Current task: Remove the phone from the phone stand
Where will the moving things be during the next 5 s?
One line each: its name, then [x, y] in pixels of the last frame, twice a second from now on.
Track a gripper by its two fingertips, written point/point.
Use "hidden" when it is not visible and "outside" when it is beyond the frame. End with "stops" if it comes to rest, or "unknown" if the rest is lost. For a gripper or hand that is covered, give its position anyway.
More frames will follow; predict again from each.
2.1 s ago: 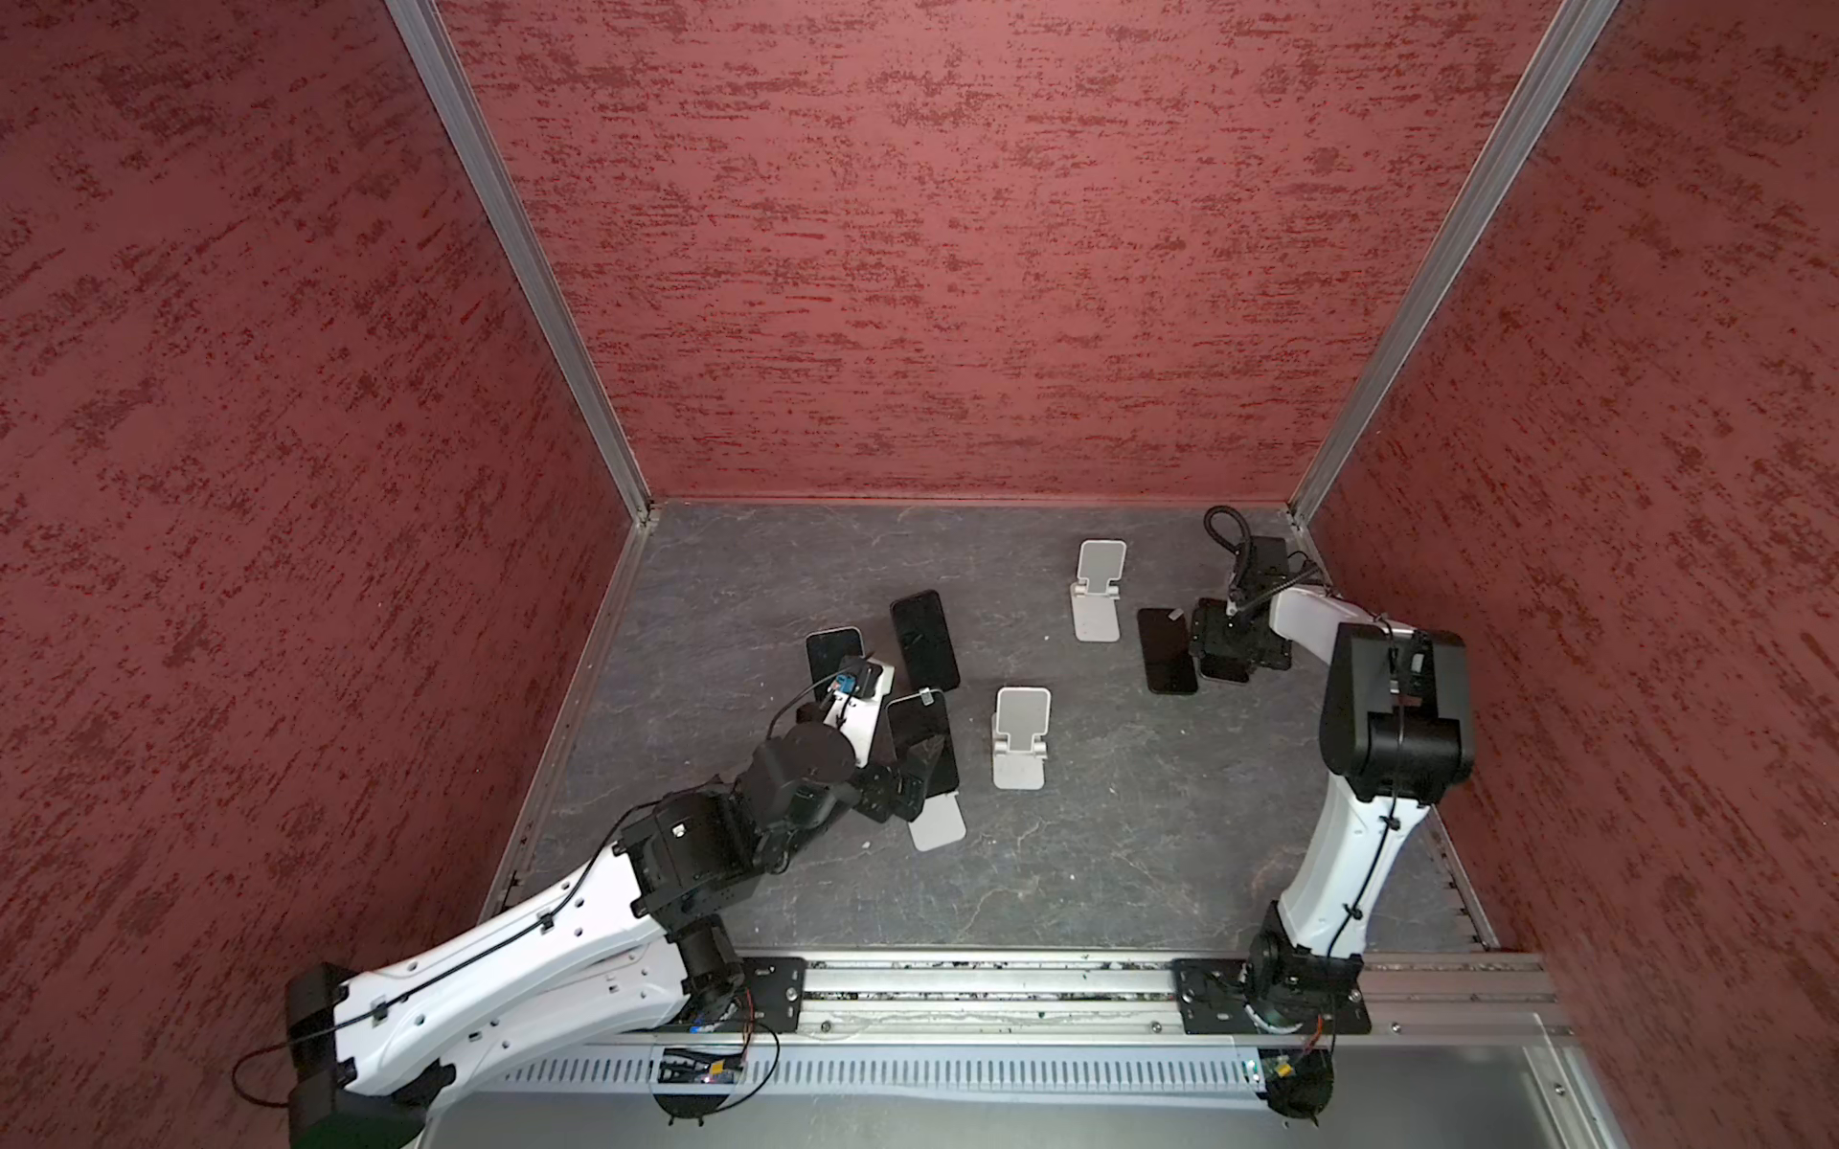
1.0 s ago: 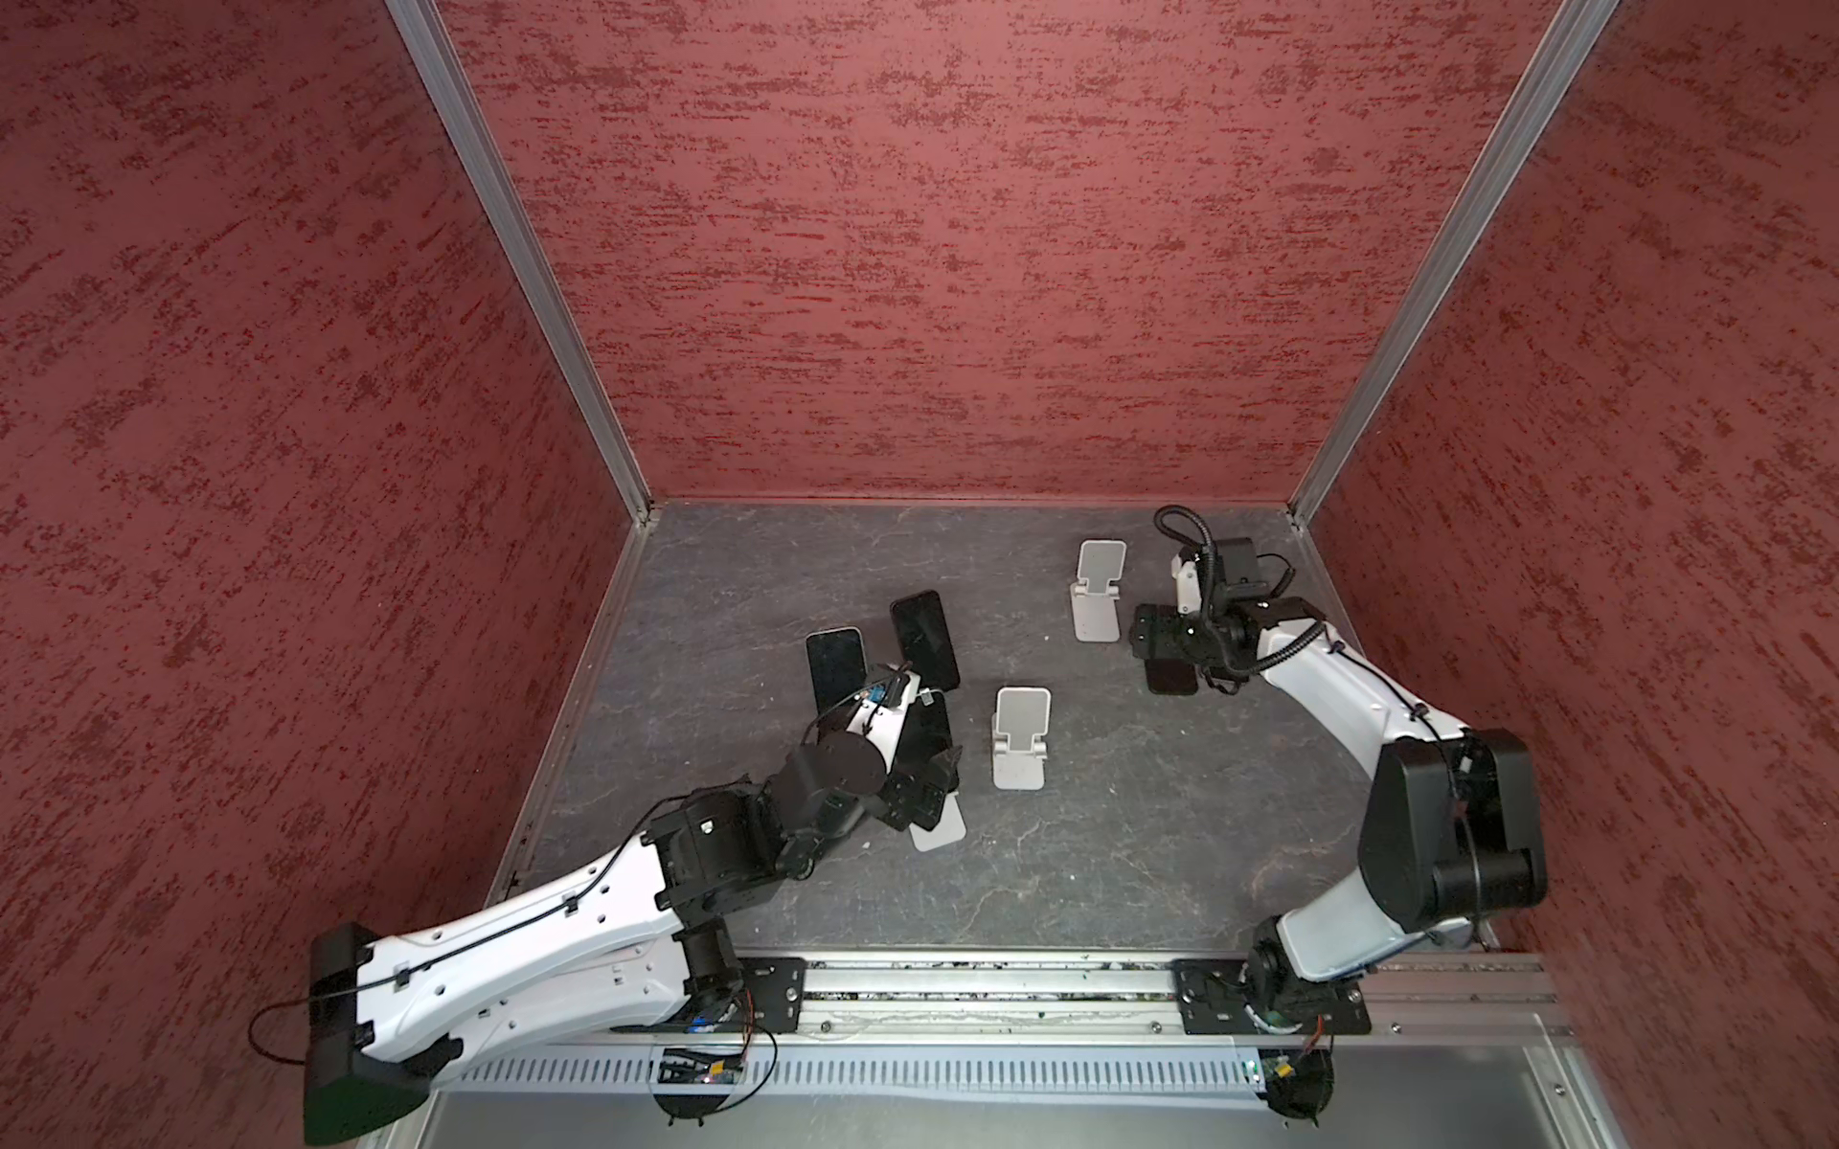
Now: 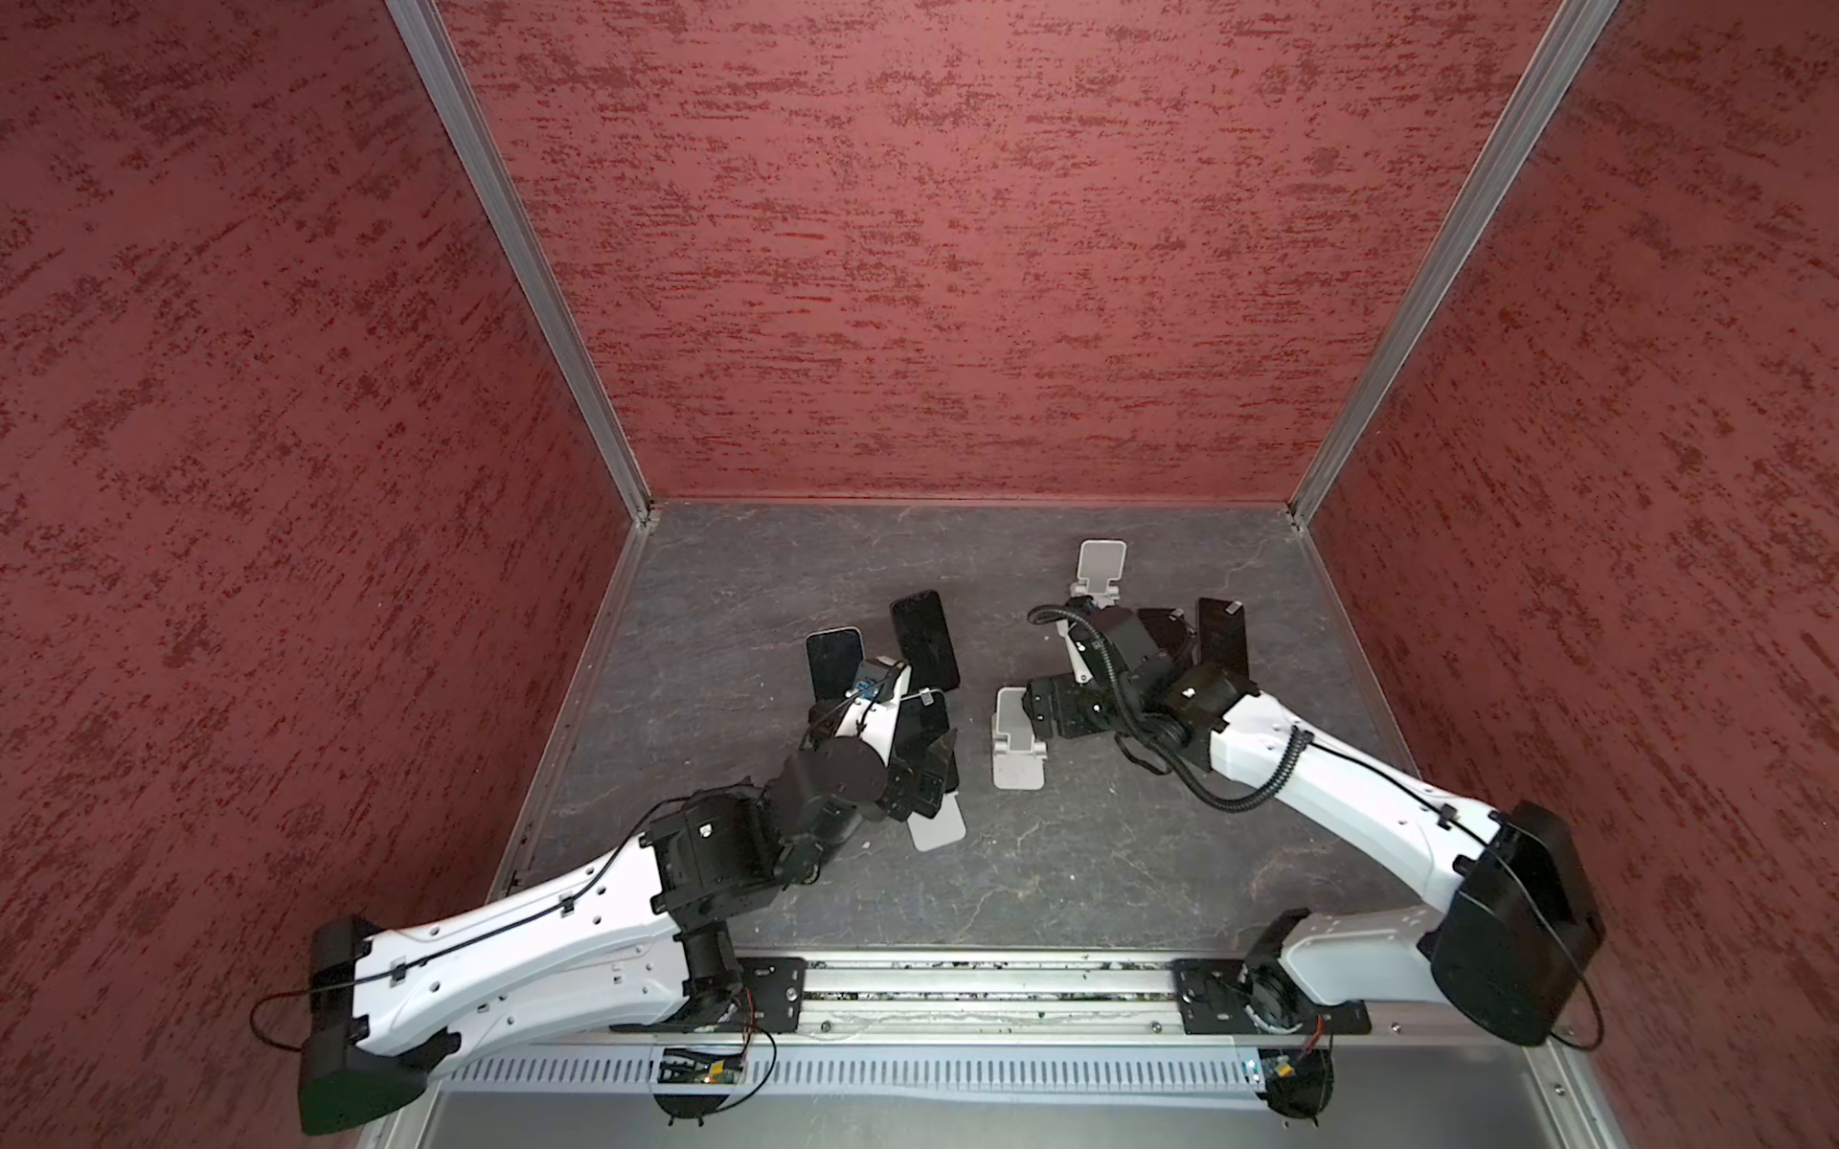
white folding phone stand: [1020, 738] [1020, 738] [1020, 738] [1020, 737] [1018, 726] [1019, 697] [1032, 657] [1044, 618] stops
robot's right gripper: [1025, 703]/[1091, 689] [988, 719]/[1056, 702] [995, 711]/[1052, 703] [997, 707]/[1044, 702] [993, 704]/[1040, 696] [1001, 659]/[1046, 651] [1024, 608]/[1068, 602] [1040, 572]/[1083, 568] stops

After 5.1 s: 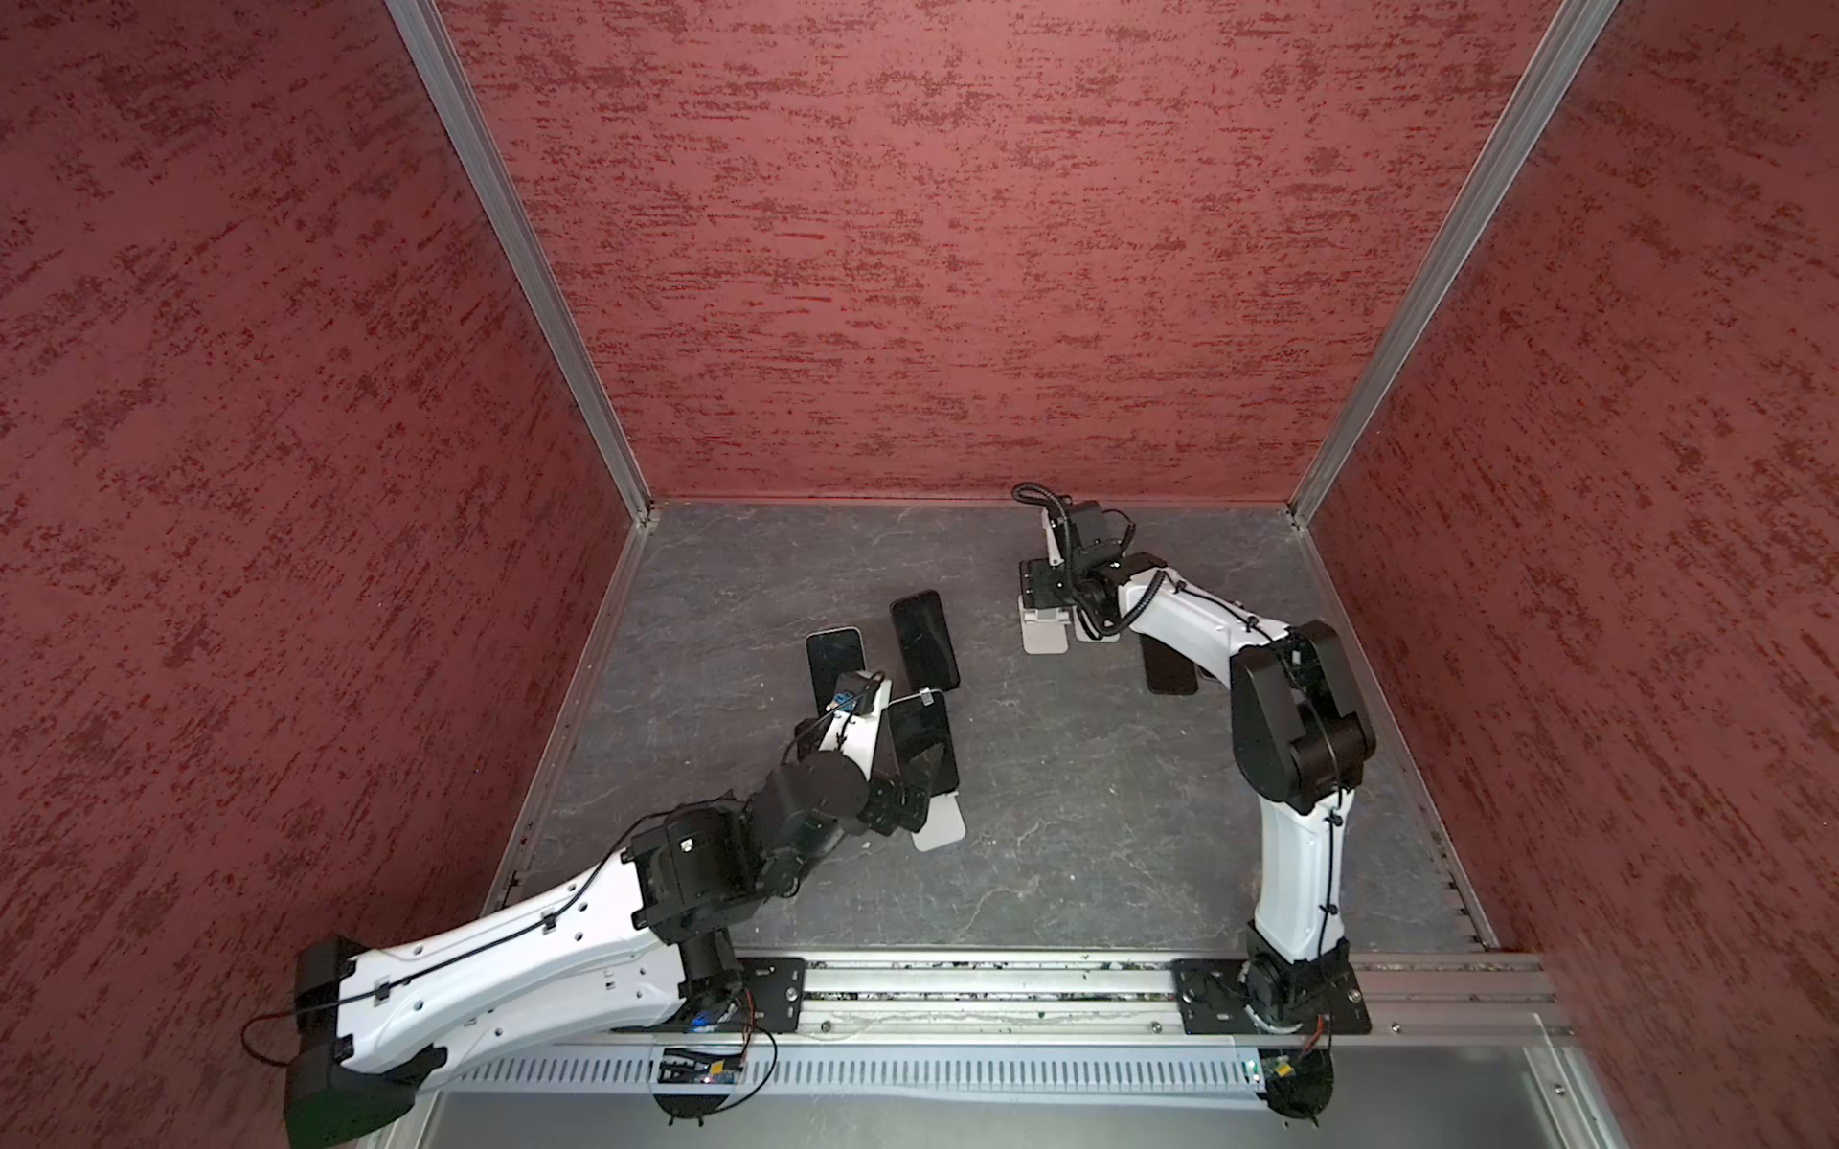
robot's left gripper: [863, 718]/[941, 750] [850, 705]/[932, 732] [842, 704]/[925, 728] [852, 701]/[935, 723] [860, 700]/[942, 722] [825, 699]/[906, 716] [830, 701]/[911, 718] [834, 702]/[914, 720] [802, 705]/[882, 711] [794, 712]/[875, 715] [791, 717]/[872, 720]
robot's right gripper: [1027, 579]/[1072, 574] [1030, 558]/[1085, 551] [1024, 574]/[1084, 566] [1013, 670]/[1073, 653] [982, 711]/[1040, 687] [932, 749]/[992, 711] [904, 758]/[968, 717] [891, 764]/[954, 725] stops

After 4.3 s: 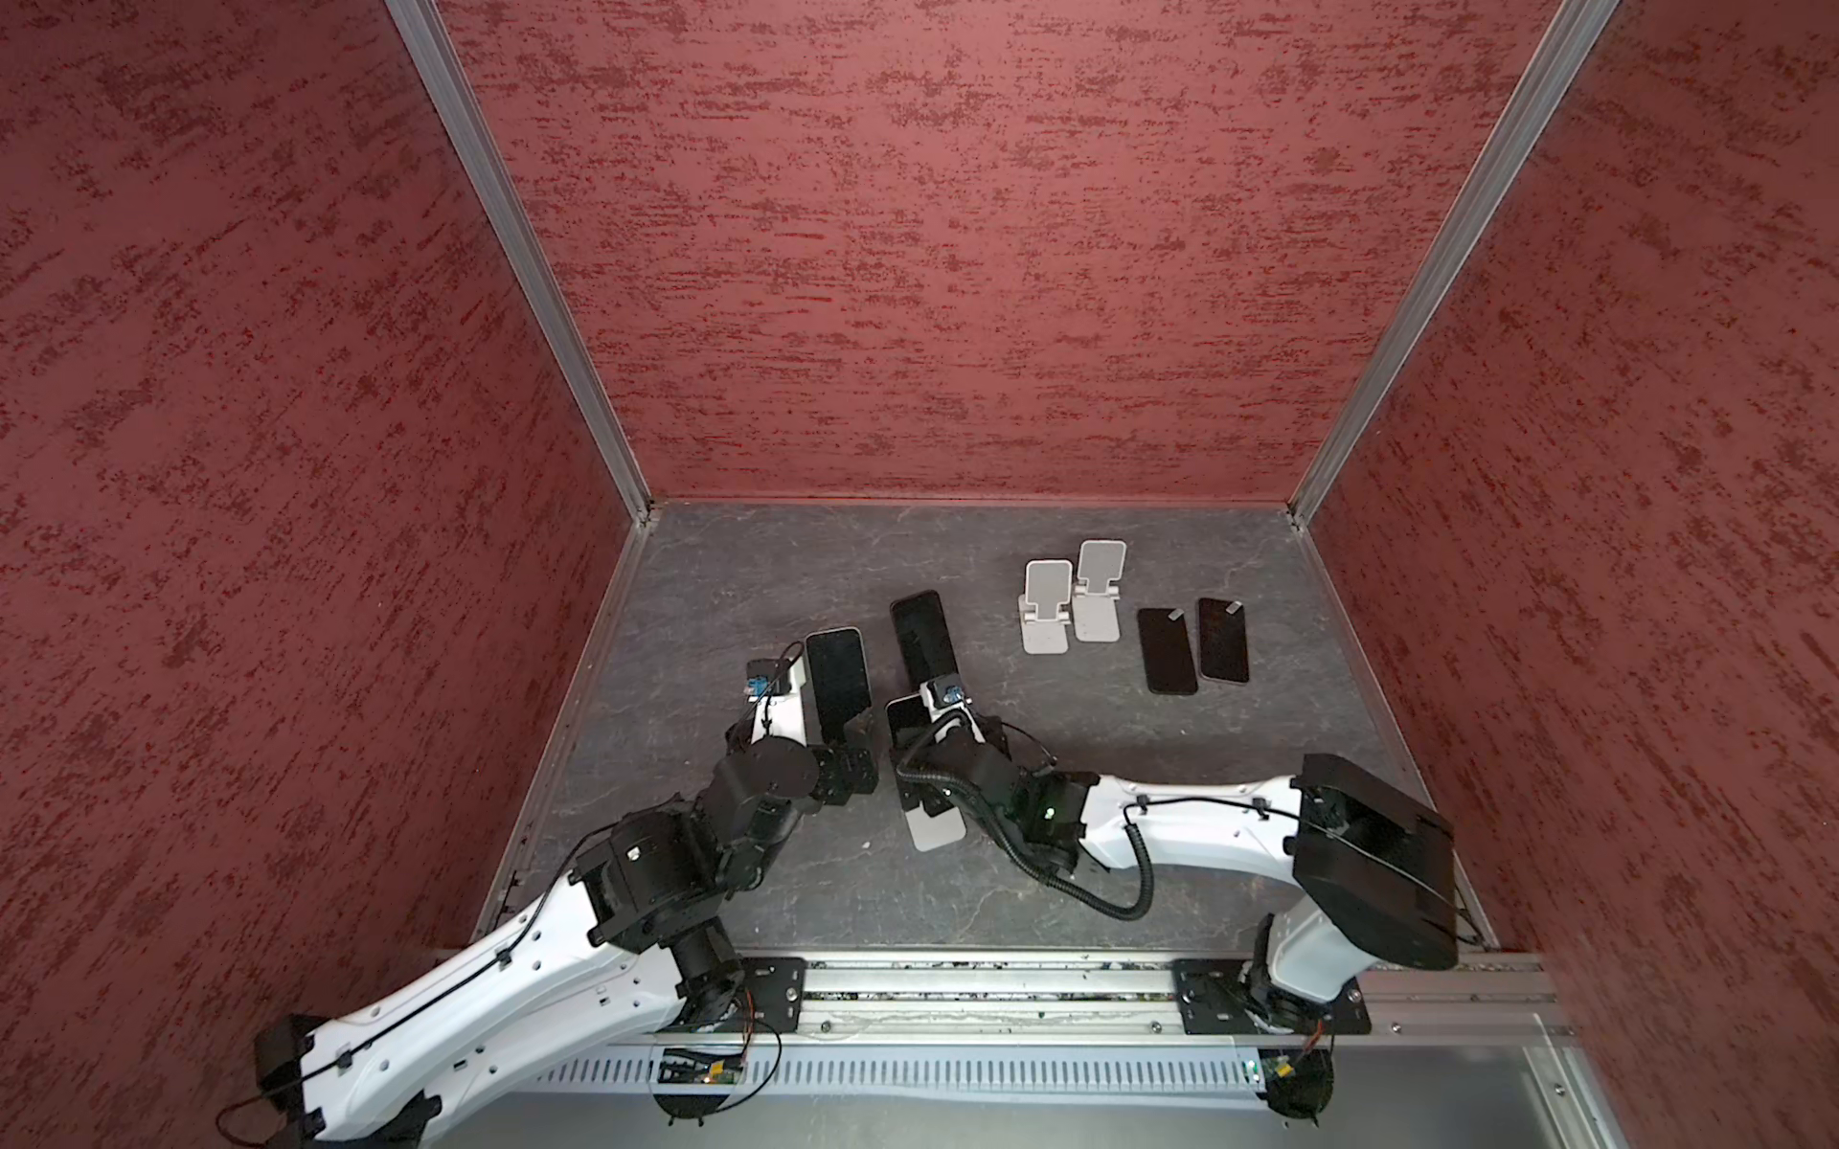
black phone: [922, 744] [924, 745] [925, 747] [928, 738] [949, 717] [1000, 685] [1051, 678] [1084, 694] [1100, 701] stops
robot's right gripper: [891, 755]/[956, 727] [890, 750]/[946, 729] [893, 751]/[944, 732] [896, 746]/[947, 725] [910, 727]/[963, 706] [969, 678]/[1022, 667] [1027, 670]/[1079, 664] [1062, 690]/[1112, 688] [1077, 696]/[1127, 694] stops

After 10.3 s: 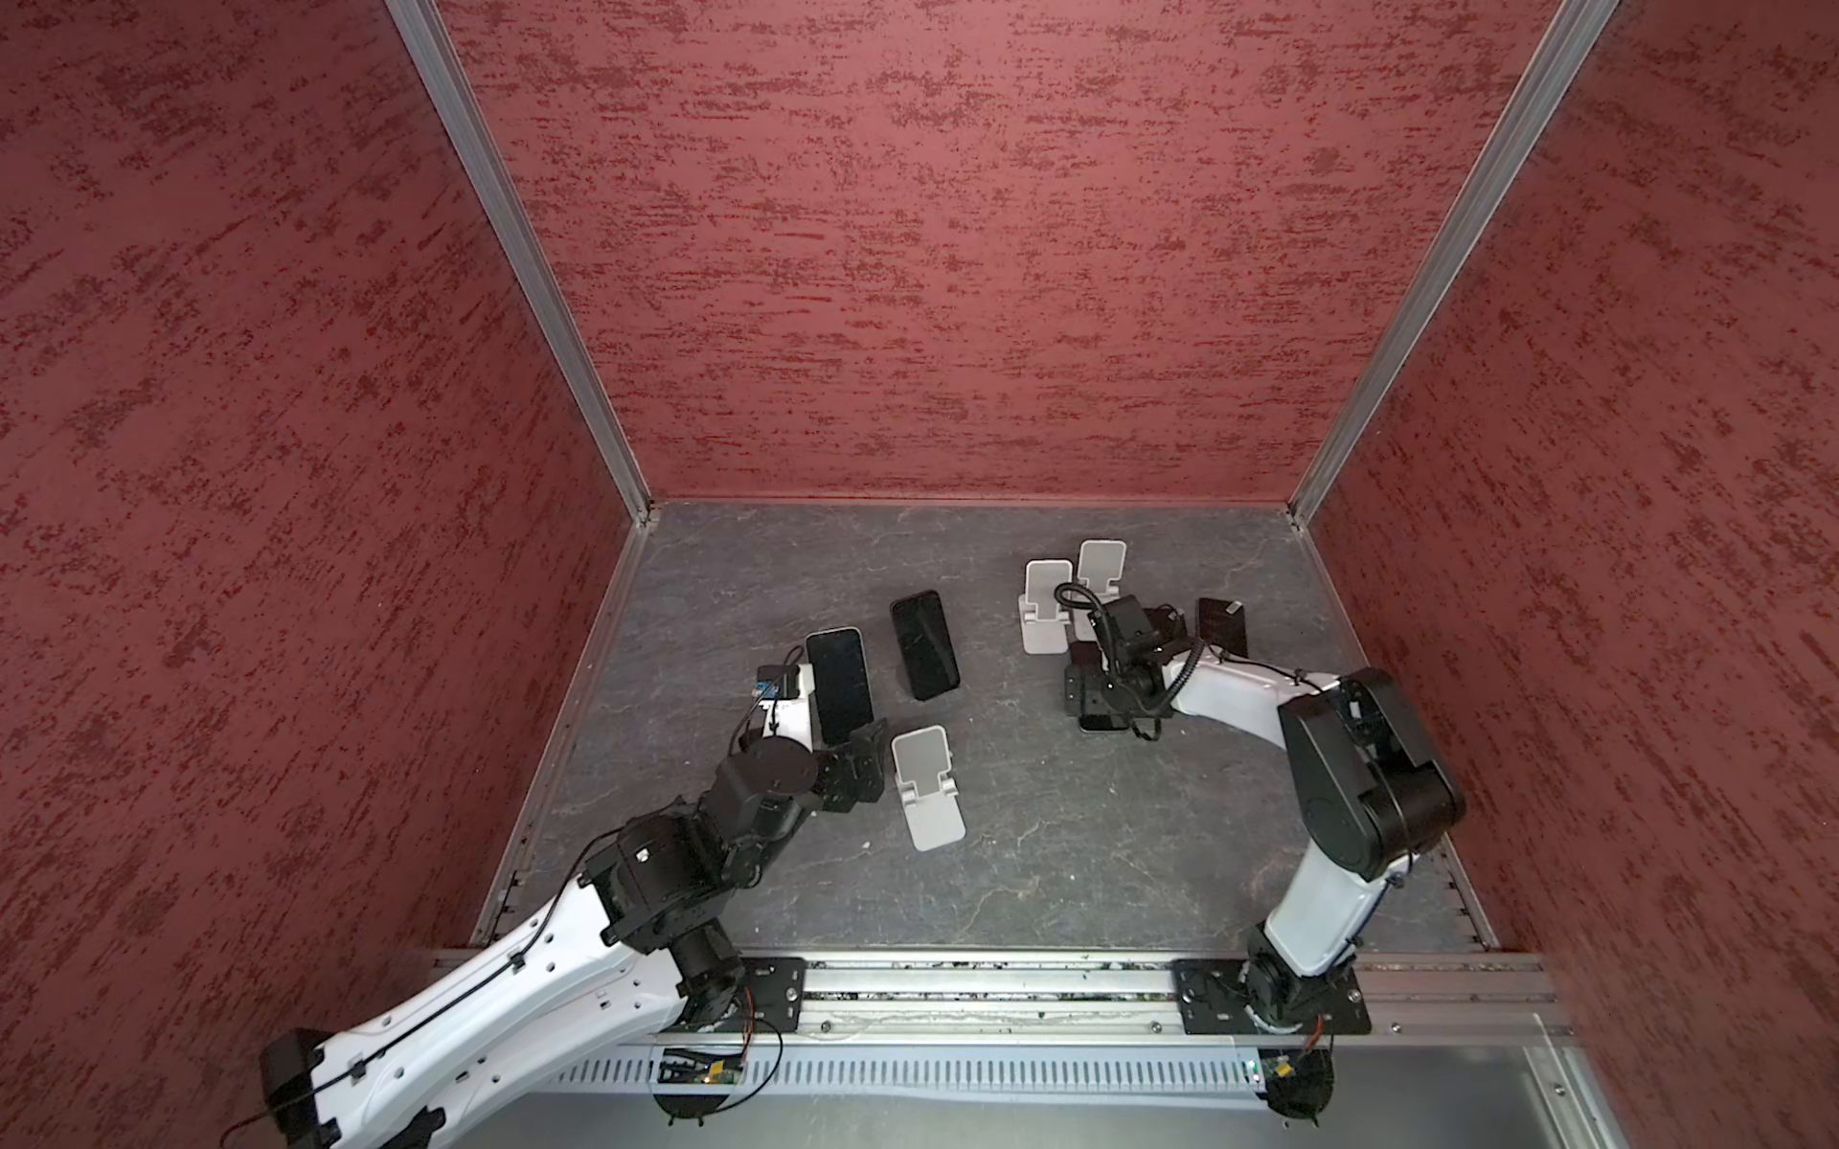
robot's left gripper: [809, 722]/[886, 726] [811, 724]/[889, 729] [822, 722]/[904, 729] [818, 723]/[899, 729] [813, 726]/[894, 731] [814, 726]/[895, 731] [816, 722]/[897, 726] [816, 723]/[897, 726] [812, 732]/[894, 734] [829, 737]/[913, 738] [854, 750]/[937, 748]
robot's right gripper: [1072, 697]/[1134, 698] [1074, 663]/[1139, 666] [1084, 639]/[1150, 643] [1071, 684]/[1134, 687] [1073, 685]/[1125, 687] [1077, 686]/[1123, 687] [1082, 693]/[1128, 695] [1078, 694]/[1131, 695] [1075, 682]/[1137, 683] [1099, 638]/[1167, 643] [1105, 662]/[1174, 666]

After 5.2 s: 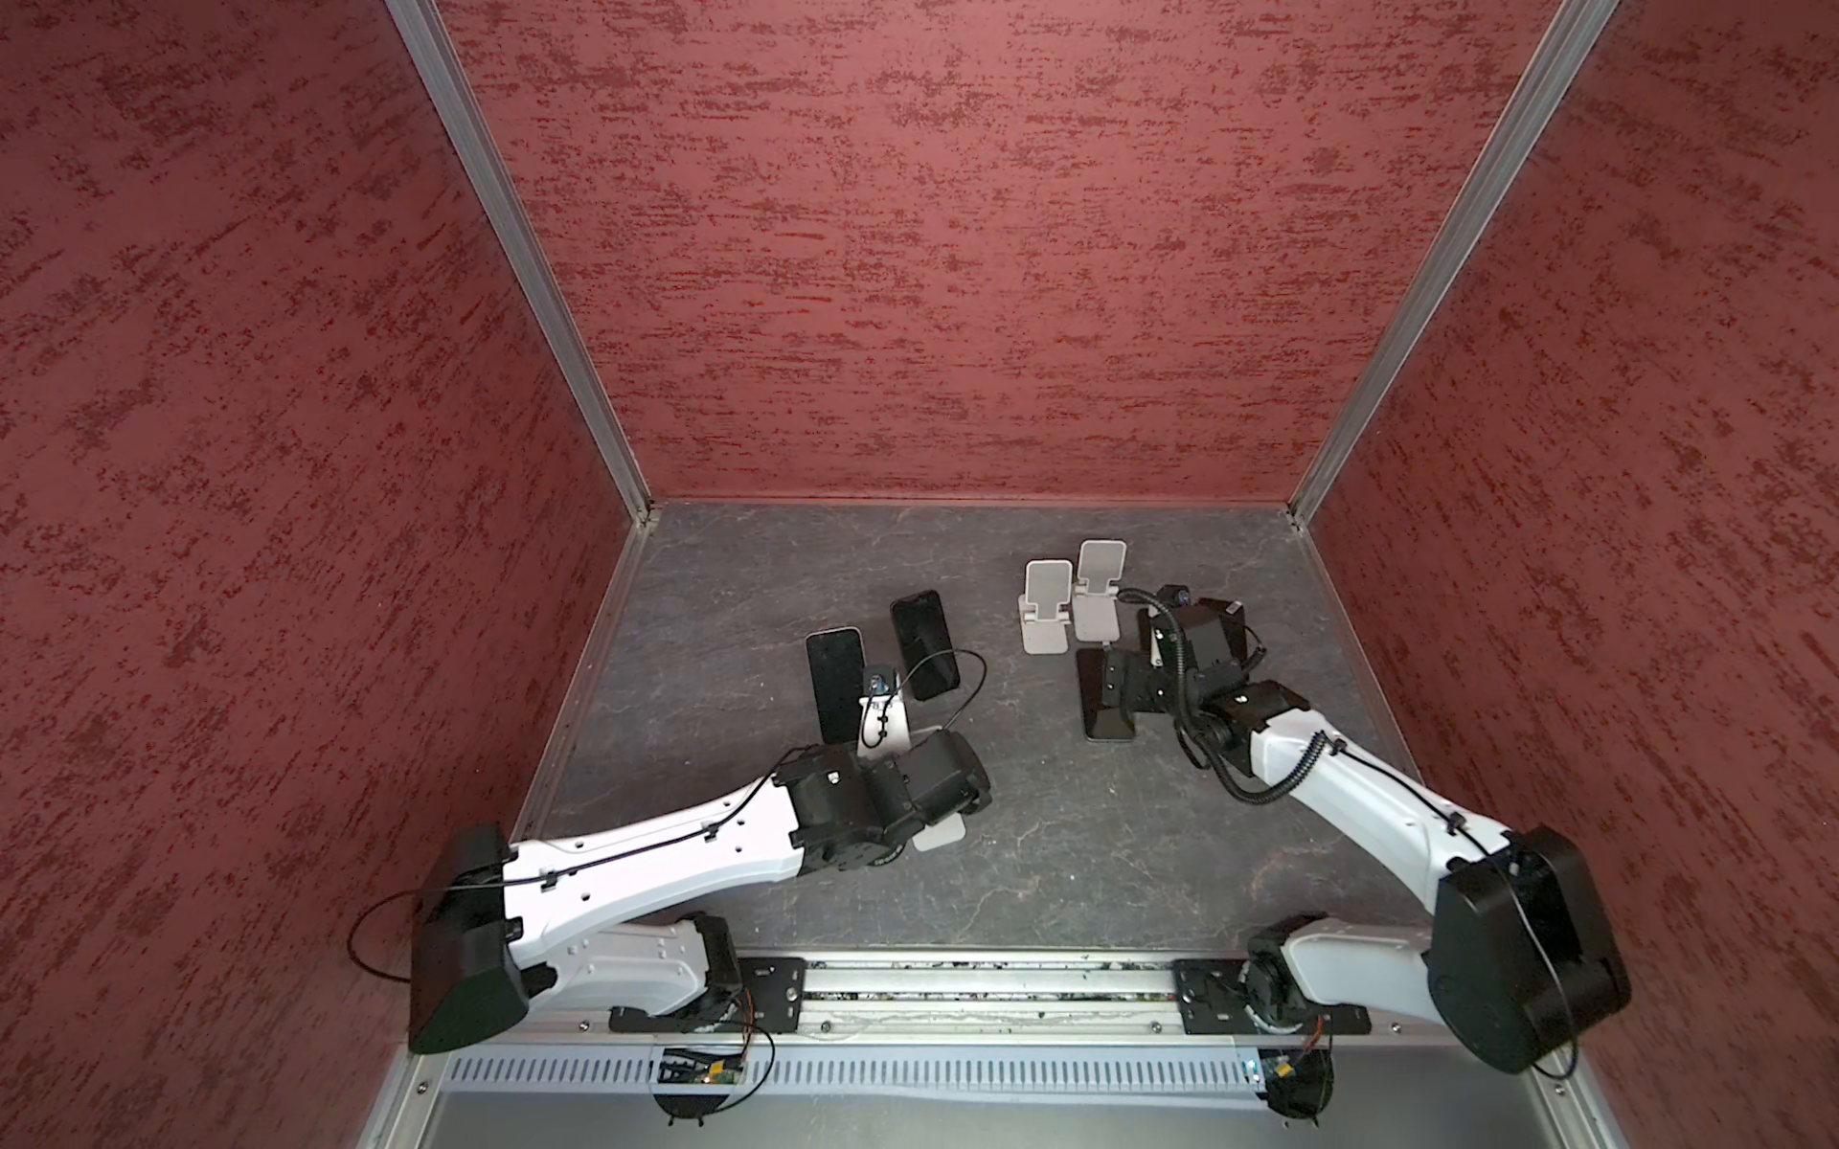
white folding phone stand: [931, 787] [931, 787] [931, 787] [931, 787] [931, 787] [931, 787] [952, 778] [985, 747] [1005, 710] [996, 660] [1000, 640]
robot's left gripper: [859, 752]/[942, 747] [872, 753]/[951, 743] [885, 749]/[958, 737] [892, 746]/[959, 733] [894, 746]/[957, 733] [900, 745]/[949, 737] [919, 740]/[969, 738] [972, 704]/[1022, 708] [988, 665]/[1035, 670] [974, 614]/[1017, 618] [984, 594]/[1026, 598]

